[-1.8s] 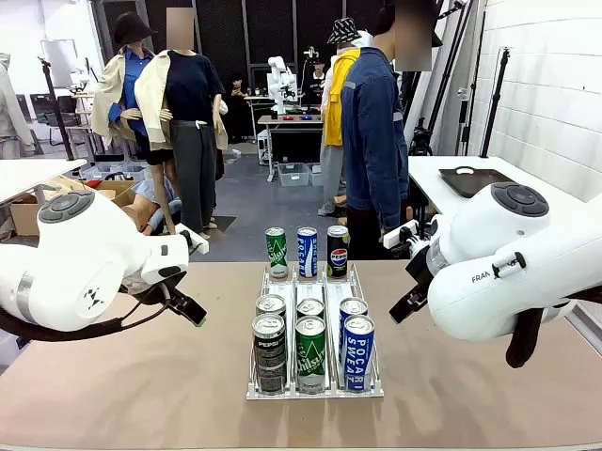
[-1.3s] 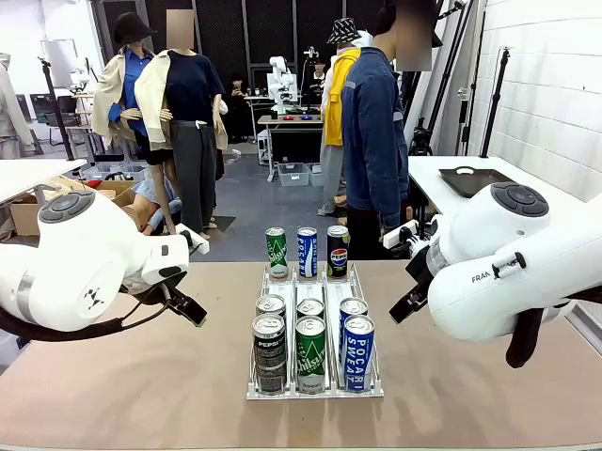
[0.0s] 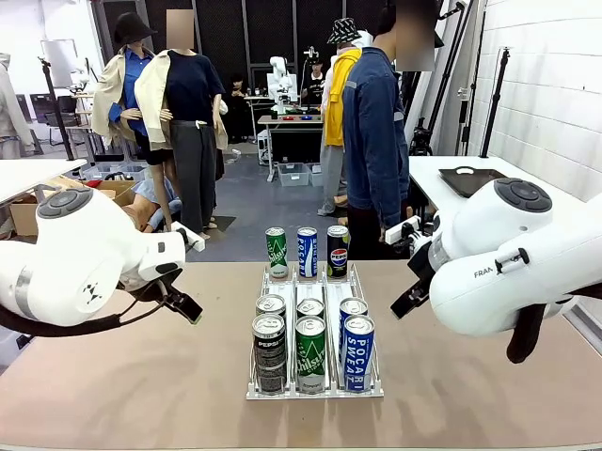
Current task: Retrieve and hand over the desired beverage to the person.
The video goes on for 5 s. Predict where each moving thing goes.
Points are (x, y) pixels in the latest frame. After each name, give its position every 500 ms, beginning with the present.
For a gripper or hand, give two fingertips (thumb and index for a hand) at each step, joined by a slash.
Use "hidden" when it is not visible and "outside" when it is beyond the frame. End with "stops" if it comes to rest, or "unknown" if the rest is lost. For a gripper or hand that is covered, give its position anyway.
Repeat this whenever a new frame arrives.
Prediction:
black serving tray: (481, 183) hidden (481, 183) (482, 178) (463, 166) (409, 165) (353, 175) (326, 191) (315, 200) (305, 204) (300, 205)
hand on the left: (398, 241)/(391, 249) (401, 238)/(393, 247) (463, 198)/(462, 209) (488, 172)/(493, 186) (454, 155)/(460, 175) (379, 149)/(380, 175) (310, 158)/(302, 183) (278, 178)/(267, 195) (266, 189)/(255, 203) (256, 193)/(245, 207) (252, 194)/(240, 210)
hand on the right: (410, 211)/(409, 224) (411, 212)/(409, 225) outside (467, 146)/(468, 156) (465, 137)/(466, 150) (439, 136)/(440, 155) (400, 149)/(405, 170) (373, 169)/(388, 189) (362, 176)/(379, 196) (353, 178)/(370, 198) (347, 178)/(365, 199)
robot's left gripper: (195, 319)/(166, 302) (192, 280)/(166, 267) (148, 243)/(135, 245) (97, 227)/(86, 243) (82, 209)/(74, 231) (61, 210)/(54, 233) (46, 208)/(42, 232) stops
robot's right gripper: (425, 293)/(396, 313) (433, 264)/(407, 280) (461, 230)/(443, 225) (516, 211)/(506, 193) (552, 232)/(548, 212) (571, 233)/(568, 211) (573, 237)/(569, 215) stops

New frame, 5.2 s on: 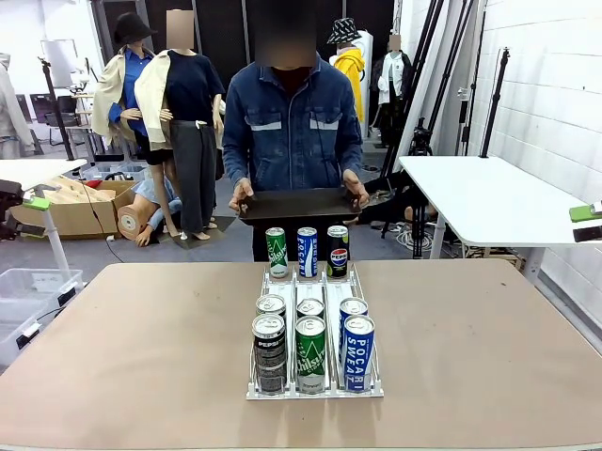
black serving tray: (299, 206) (303, 208) (307, 210) (307, 210) (304, 211) (307, 212) (309, 215) (312, 216) stops
green Chilsung cider can: (277, 253) (277, 253) (277, 253) (277, 253) (277, 253) (277, 253) (277, 253) (277, 252) (275, 244) (271, 212) (271, 193)
hand on the left: (251, 194)/(239, 210) (255, 196)/(243, 212) (260, 198)/(247, 213) (260, 200)/(247, 214) (258, 200)/(244, 215) (258, 201)/(243, 217) (258, 210)/(239, 232) (279, 232)/(257, 255) (286, 239)/(265, 254) (283, 208)/(261, 224) (284, 189)/(261, 202)
hand on the right: (346, 179)/(364, 199) (350, 184)/(367, 202) (355, 190)/(370, 205) (355, 192)/(369, 205) (352, 192)/(366, 205) (354, 194)/(369, 207) (356, 198)/(372, 210) (358, 199)/(373, 212) stops

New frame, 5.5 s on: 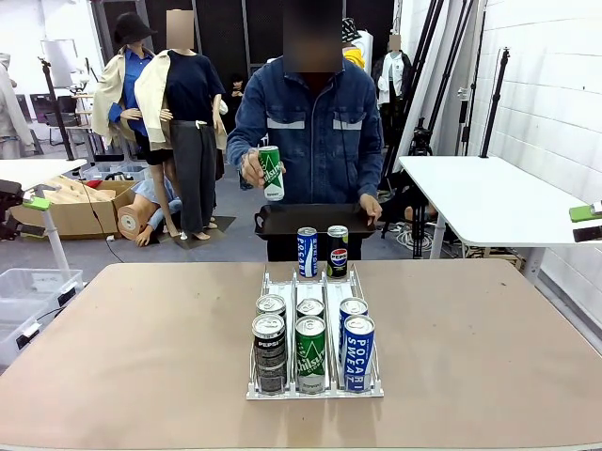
black serving tray: (314, 220) (314, 220) (314, 220) (314, 220) (314, 220) (314, 220) (312, 220) (304, 220) (300, 220) (302, 220) (305, 219)
green Chilsung cider can: (272, 173) (272, 179) (272, 185) (274, 214) (278, 244) (279, 252) stops
hand on the left: (284, 170)/(262, 179) (284, 176)/(262, 186) (284, 181)/(262, 193) (287, 209)/(265, 222) (289, 237)/(267, 251) (284, 234)/(258, 255) (264, 214)/(246, 239) (257, 209)/(245, 228) (255, 206)/(242, 225) (257, 205)/(243, 223) (260, 203)/(245, 221)
hand on the right: (363, 202)/(378, 214) (363, 202)/(378, 214) (363, 202)/(378, 214) (363, 202)/(378, 214) (363, 202)/(378, 214) (363, 201)/(378, 214) (360, 201)/(375, 214) (351, 200)/(366, 213) (347, 199)/(363, 213) (349, 199)/(365, 214) (353, 200)/(368, 215)

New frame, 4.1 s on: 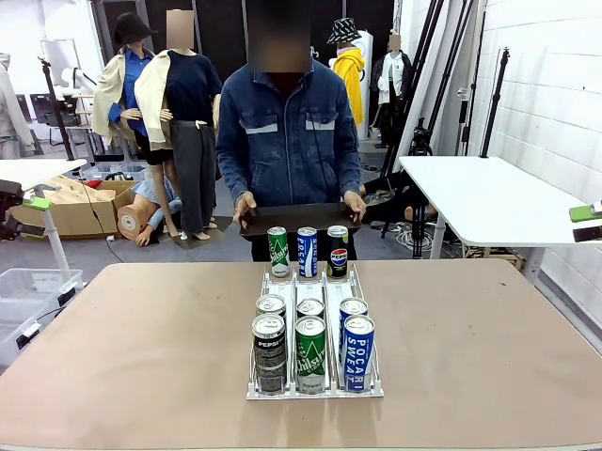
robot's left gripper: (48, 208)/(43, 232) (48, 208)/(43, 232) (56, 204)/(52, 229) (97, 183)/(92, 215) (142, 180)/(129, 210) (173, 177)/(150, 205) (227, 183)/(194, 205) (268, 213)/(229, 227) (303, 236)/(261, 245) (318, 260)/(275, 266) (317, 257)/(273, 263)

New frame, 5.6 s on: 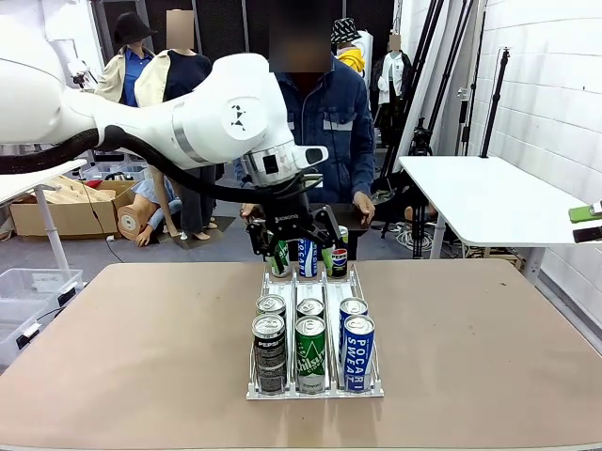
robot's left gripper: (329, 268)/(284, 273) (339, 285)/(290, 286) (337, 305)/(289, 302) (340, 320)/(291, 313) (336, 323)/(288, 313) (332, 324)/(286, 313) (334, 327)/(290, 315) (335, 338)/(291, 324) (336, 342)/(291, 328) (334, 343)/(293, 330) (326, 344)/(299, 335)

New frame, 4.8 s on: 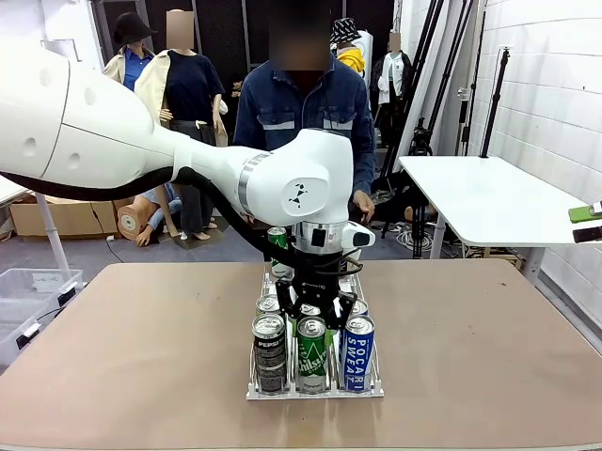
green Chilsung cider can: (311, 355) (310, 354) (311, 354) (312, 349) (312, 320) (289, 262) (224, 248) (175, 244) (155, 248) stops
green Chilsung cider can: (310, 335) (310, 335) (310, 335) (311, 338) (311, 353) stops
robot's left gripper: (327, 345)/(298, 335) (325, 344)/(298, 335) (326, 344)/(298, 335) (326, 342)/(299, 333) (330, 304)/(300, 295) (310, 251)/(277, 242) (245, 235)/(211, 225) (186, 229)/(151, 223) (166, 227)/(129, 226) (169, 232)/(131, 231) (169, 231)/(131, 231)

